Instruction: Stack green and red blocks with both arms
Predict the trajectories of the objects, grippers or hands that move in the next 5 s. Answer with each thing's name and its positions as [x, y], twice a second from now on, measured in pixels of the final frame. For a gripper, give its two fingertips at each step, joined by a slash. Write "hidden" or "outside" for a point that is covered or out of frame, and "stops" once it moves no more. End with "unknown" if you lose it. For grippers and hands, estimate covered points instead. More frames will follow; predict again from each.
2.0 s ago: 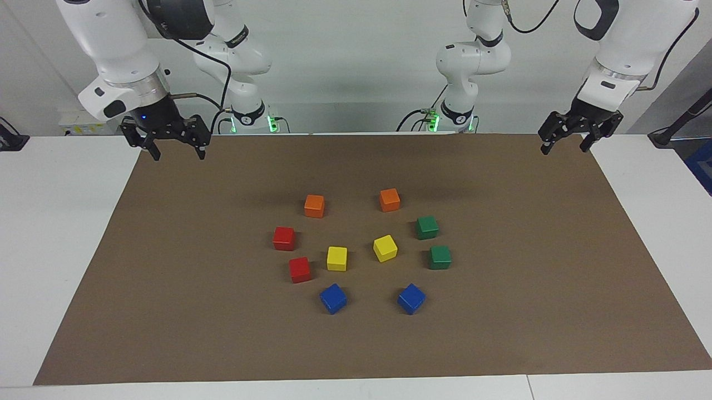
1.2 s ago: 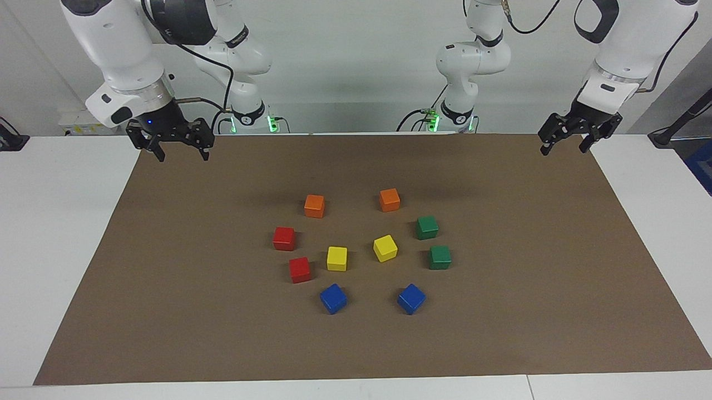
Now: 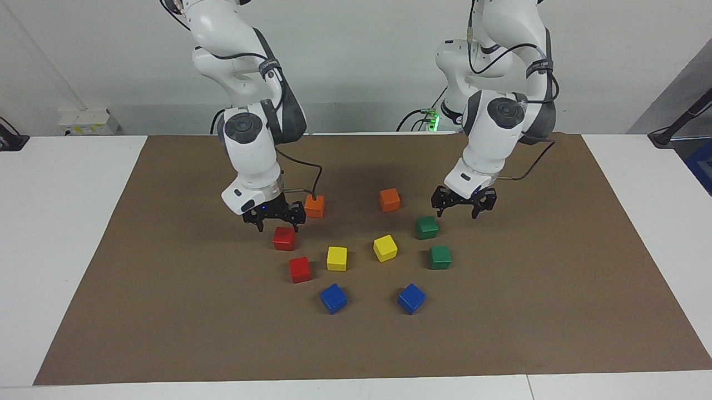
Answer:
red block: [284, 238] [284, 238] [284, 238] [276, 239] [222, 251] [190, 268] [196, 267] stops
green block: [426, 227] [426, 227] [426, 227] [426, 227] [426, 227] [464, 217] [533, 209] stops
robot's left gripper: [440, 216]/[472, 217] [420, 230]/[450, 230] [418, 233]/[446, 231] [415, 237]/[441, 234] [416, 238]/[433, 236] [452, 227]/[469, 225] [520, 218]/[537, 217] [528, 216]/[545, 216] [528, 217]/[544, 216] [525, 216]/[551, 215] [539, 214]/[569, 214]
robot's right gripper: [262, 230]/[295, 231] [265, 233]/[295, 234] [267, 235]/[296, 236] [274, 239]/[292, 239] [215, 251]/[236, 249] [181, 267]/[201, 265] [187, 267]/[206, 265] [184, 265]/[212, 262] [188, 250]/[223, 246] [260, 233]/[296, 233] [280, 254]/[315, 253]

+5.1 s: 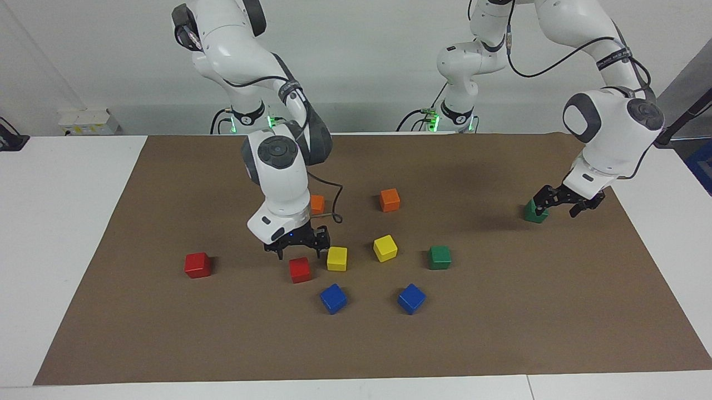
red block: [299, 269] [299, 269] [299, 269] [288, 266] [262, 259] [195, 257] [185, 256] stops
green block: [439, 257] [439, 257] [439, 257] [439, 257] [439, 257] [463, 249] [527, 215] [554, 205] [553, 206] stops
robot's left gripper: [540, 214]/[571, 214] [483, 232]/[516, 232] [441, 261]/[474, 263] [428, 262]/[459, 265] [426, 262]/[450, 264] [445, 259]/[463, 260] [523, 214]/[543, 216] [541, 208]/[559, 212] [542, 209]/[559, 213] [538, 210]/[555, 214] [535, 209]/[556, 214]
robot's right gripper: [282, 257]/[317, 256] [285, 272]/[319, 271] [286, 277]/[320, 276] [289, 280]/[316, 280] [260, 270]/[281, 268] [183, 266]/[206, 262] [176, 265]/[197, 261] [175, 265]/[196, 262] stops

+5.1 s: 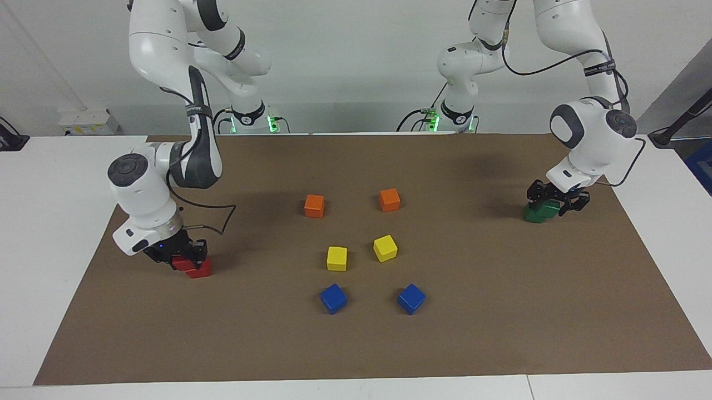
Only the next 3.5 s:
robot's left gripper: [533, 207]/[560, 214] [549, 201]/[582, 208] [570, 180]/[607, 181] [570, 152]/[605, 151] [557, 140]/[593, 139] stops
robot's right gripper: [176, 268]/[197, 267] [179, 268]/[199, 267] [183, 268]/[204, 267] [183, 268]/[203, 267] [182, 268]/[202, 268] [181, 268]/[202, 268] [174, 266]/[208, 266] [171, 254]/[207, 253]

